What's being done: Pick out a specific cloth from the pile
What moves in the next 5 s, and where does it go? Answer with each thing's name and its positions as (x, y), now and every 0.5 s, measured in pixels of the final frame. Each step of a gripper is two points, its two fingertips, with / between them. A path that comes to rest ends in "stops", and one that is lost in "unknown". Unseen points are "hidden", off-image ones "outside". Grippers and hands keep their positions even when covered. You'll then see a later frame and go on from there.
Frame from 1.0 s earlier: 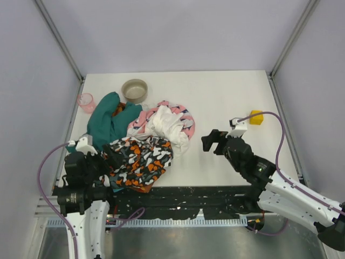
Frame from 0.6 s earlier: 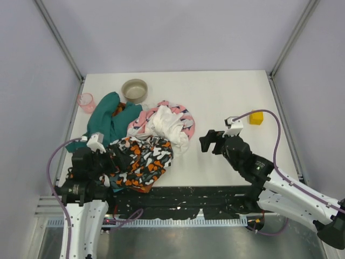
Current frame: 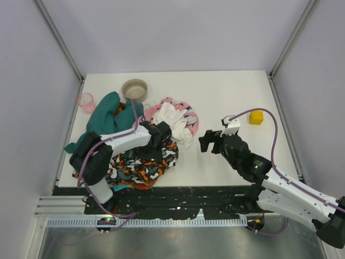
black, white and orange camouflage cloth: (136, 161) (135, 155) (134, 131) (133, 120) (141, 131) (144, 142) (152, 139) (138, 110) (135, 104) (135, 104) (135, 109)
turquoise cloth: (128, 174) (128, 173) (127, 170) (128, 167) (128, 168) (128, 169) (128, 169) (135, 162) (137, 160) (138, 156) (147, 150)
orange and red patterned cloth: (132, 170) (132, 169) (132, 166) (132, 164) (132, 165) (131, 166) (128, 163) (129, 149) stops
white cloth: (173, 125) (173, 126) (173, 130) (172, 130) (171, 129) (159, 123) (156, 122) (168, 126) (170, 127) stops
dark teal cloth: (107, 122) (105, 122) (99, 122) (97, 126) (98, 123) (101, 122) (101, 122) (95, 128) (93, 129) (92, 130) (89, 130)
left gripper: (153, 160)/(161, 160) (147, 151)/(153, 152) (138, 121)/(142, 123) (132, 106)/(135, 104) (142, 142)/(144, 122) (156, 180)/(165, 166) (168, 159)/(172, 153) (149, 114)/(153, 115) (142, 103)/(146, 105) (139, 103)/(143, 105) (136, 105)/(140, 108)
right gripper: (201, 140)/(203, 152) (201, 142)/(205, 155) (187, 156)/(198, 169) (174, 173)/(189, 183) (178, 168)/(193, 180) (184, 170)/(197, 182) (185, 170)/(199, 182) (159, 173)/(169, 186) (135, 172)/(146, 184) (136, 162)/(138, 164) (160, 158)/(162, 160)

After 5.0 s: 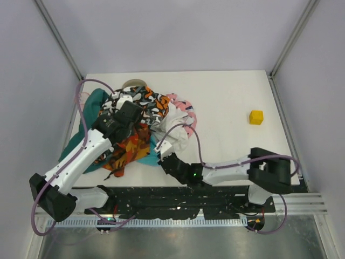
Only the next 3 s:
black, white and orange camouflage cloth: (135, 108) (136, 118) (140, 119) (143, 119) (144, 126) (142, 127) (142, 128)
turquoise cloth: (146, 151) (170, 136) (211, 123) (254, 111) (252, 117) (243, 146) (242, 149)
orange and red patterned cloth: (127, 148) (128, 154) (128, 155) (129, 156) (134, 161) stops
white cloth: (171, 127) (184, 135) (185, 134) (186, 133) stops
pink patterned cloth: (178, 116) (184, 116) (185, 117) stops
left gripper: (136, 105)/(140, 107) (143, 114)/(147, 116) (142, 130)/(145, 125) (140, 147)/(144, 133) (152, 167)/(167, 155) (158, 169)/(173, 159) (147, 165)/(159, 153)
right gripper: (158, 161)/(161, 163) (188, 112)/(190, 111) (226, 72)/(229, 71) (264, 33)/(267, 32) (294, 82)/(297, 80) (252, 119)/(255, 117) (230, 141)/(240, 128)

